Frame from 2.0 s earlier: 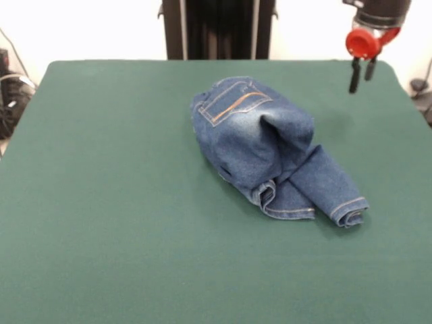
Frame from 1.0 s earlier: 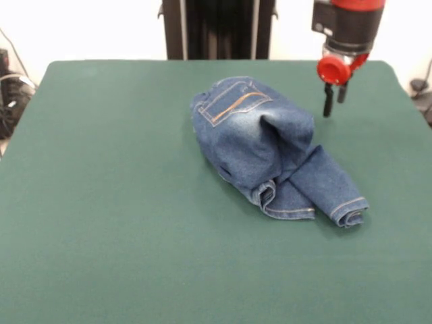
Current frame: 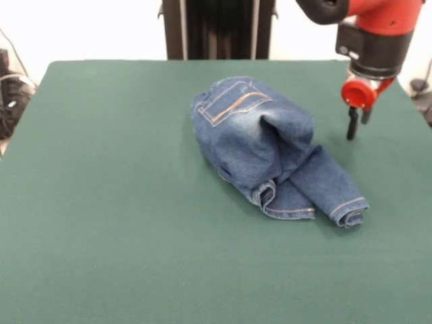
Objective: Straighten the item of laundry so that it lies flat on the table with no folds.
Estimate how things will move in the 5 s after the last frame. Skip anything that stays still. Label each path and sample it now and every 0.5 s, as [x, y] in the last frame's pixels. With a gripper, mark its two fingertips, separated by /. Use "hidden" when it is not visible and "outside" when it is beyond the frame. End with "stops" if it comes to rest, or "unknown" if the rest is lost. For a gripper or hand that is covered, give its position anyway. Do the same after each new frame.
blue denim jeans: [271, 150] [271, 150] [271, 150] [270, 150] [263, 153] [259, 154] [261, 153] [264, 152] [267, 151] [267, 149] [264, 146]
gripper: [367, 122]/[356, 134] [367, 112]/[355, 124] [368, 130]/[353, 141] [337, 156]/[319, 168] [288, 170]/[268, 181] [276, 170]/[257, 182] [286, 165]/[269, 176] [297, 165]/[282, 176] [306, 163]/[293, 174] [310, 160]/[298, 170] [303, 141]/[290, 149]

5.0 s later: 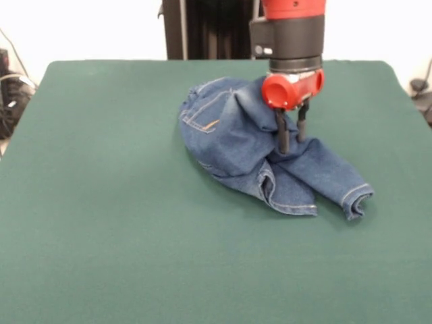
blue denim jeans: [264, 146] [261, 145] [262, 147] [262, 148] [262, 148] [265, 142] [267, 119] [265, 100] [271, 90] [277, 80] [277, 75]
gripper: [303, 141]/[290, 149] [293, 135]/[281, 142] [292, 141]/[281, 148] [286, 150]/[286, 150] [285, 150]/[285, 150] [288, 132]/[288, 132] [289, 89]/[289, 89] [281, 45]/[281, 45] [286, 23]/[286, 23] [291, 9]/[291, 9] outside

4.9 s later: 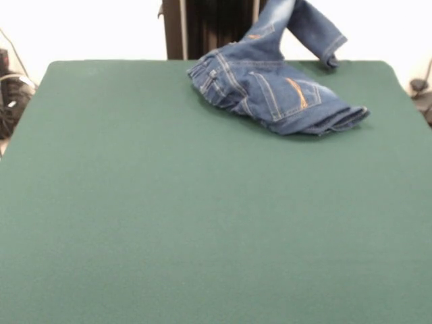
blue denim jeans: [276, 75] [279, 74] [281, 75] [284, 76] [293, 78] [306, 80] [310, 81] [308, 86] [300, 87] [295, 86] [292, 83]
gripper: outside [304, 3]/[304, 3] [310, 3]/[310, 3] [325, 10]/[325, 10] [349, 23]/[349, 23] [379, 33]/[379, 33] [390, 38]/[390, 38] [376, 66]/[376, 66] [349, 81]/[349, 81] [342, 79]/[342, 79] [337, 68]/[337, 68]

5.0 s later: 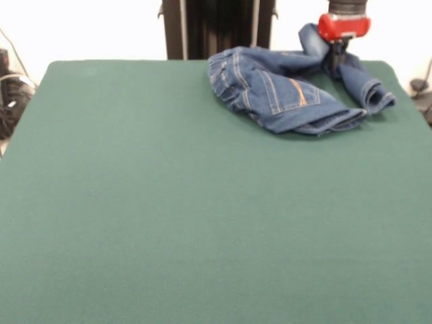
gripper: [337, 69]/[337, 69] [334, 51]/[334, 51] [332, 43]/[332, 43] [332, 44]/[332, 44] [333, 43]/[333, 43] [348, 39]/[333, 39] [355, 26]/[338, 26] [368, 1]/[350, 1] [378, 8]/[358, 8] [361, 36]/[340, 36] [337, 51]/[317, 52]

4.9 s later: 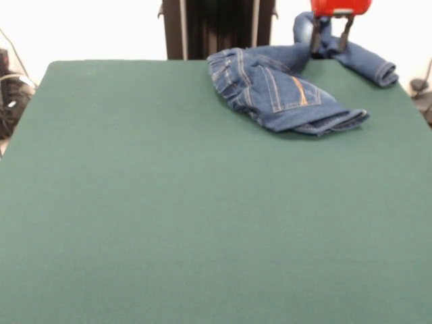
blue denim jeans: [290, 77] [290, 77] [290, 77] [290, 77] [290, 78] [290, 81] [290, 81] [289, 82] [288, 83] [283, 88] [278, 93]
gripper: [339, 50]/[319, 50] [333, 57]/[312, 58] [321, 70]/[300, 72] [302, 80]/[302, 80] [283, 85]/[283, 85] [273, 102]/[273, 102] [274, 107]/[274, 107] [274, 106]/[274, 106] [271, 109]/[271, 109] [258, 111]/[258, 111] [246, 118]/[246, 118]

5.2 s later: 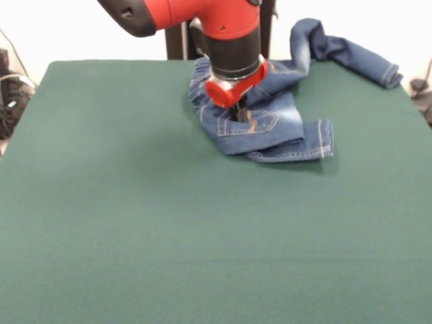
gripper: [245, 123]/[245, 123] [243, 134]/[243, 134] [234, 132]/[234, 132] [209, 95]/[209, 95] [221, 79]/[221, 79] [234, 74]/[234, 74] [240, 76]/[240, 76] [245, 86]/[245, 86] stops

